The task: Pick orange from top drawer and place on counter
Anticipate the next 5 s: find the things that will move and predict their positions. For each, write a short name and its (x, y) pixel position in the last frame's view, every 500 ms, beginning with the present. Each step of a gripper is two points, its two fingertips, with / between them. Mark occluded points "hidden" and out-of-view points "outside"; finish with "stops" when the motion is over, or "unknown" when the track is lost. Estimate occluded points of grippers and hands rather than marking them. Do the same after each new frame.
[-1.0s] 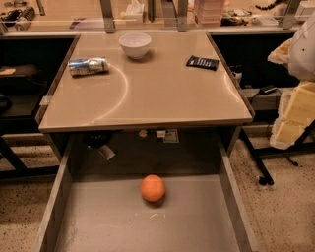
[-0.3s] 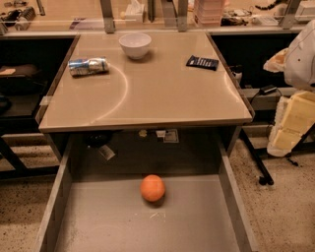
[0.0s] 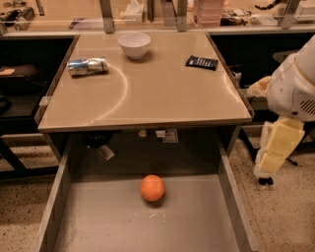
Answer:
orange: (153, 188) (153, 188) (153, 188) (153, 188) (153, 188) (153, 188) (153, 188) (153, 188) (153, 188) (153, 193) (156, 196)
robot gripper: (248, 91)/(259, 176) (229, 123)/(242, 203) (219, 131)/(233, 210) (209, 139)/(222, 215) (195, 148)/(203, 217) (180, 155)/(185, 218) (166, 159)/(171, 221) (156, 164)/(160, 222) (151, 170)/(154, 219) (149, 179)/(150, 210) (152, 181)/(152, 212)

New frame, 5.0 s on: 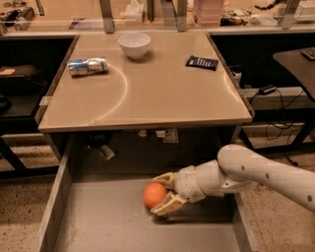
orange: (156, 196) (158, 181) (161, 167) (161, 150) (158, 124) (155, 93) (164, 66) (166, 77) (165, 84) (162, 85) (161, 86)
robot gripper: (152, 181)/(152, 212) (153, 166)/(155, 200) (155, 151)/(158, 187) (154, 134)/(156, 171) (153, 108)/(154, 143) (152, 78)/(151, 110) (163, 54)/(158, 84) (165, 66)/(159, 93) (165, 74)/(157, 98) (163, 75)/(155, 100) (162, 75)/(153, 100)

